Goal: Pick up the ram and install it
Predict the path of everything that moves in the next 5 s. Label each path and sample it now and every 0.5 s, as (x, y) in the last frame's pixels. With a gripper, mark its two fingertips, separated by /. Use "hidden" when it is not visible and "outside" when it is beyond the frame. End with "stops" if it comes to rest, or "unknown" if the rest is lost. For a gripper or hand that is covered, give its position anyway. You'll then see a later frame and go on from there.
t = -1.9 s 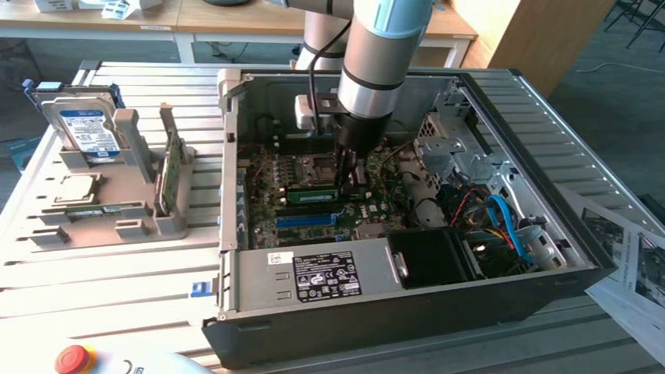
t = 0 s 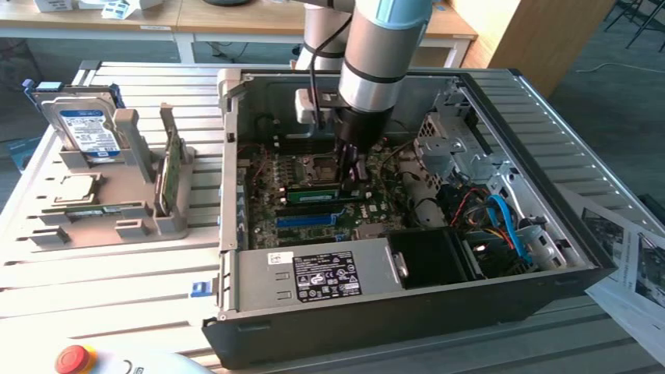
gripper: (339, 183)/(342, 195) (340, 179)/(343, 192) (341, 175)/(344, 188) (342, 171)/(345, 184) (342, 168)/(346, 181) (343, 164)/(347, 177) (344, 159)/(348, 172) (345, 155)/(349, 168) (346, 150)/(350, 163) (347, 146)/(351, 159) (348, 142)/(351, 155)

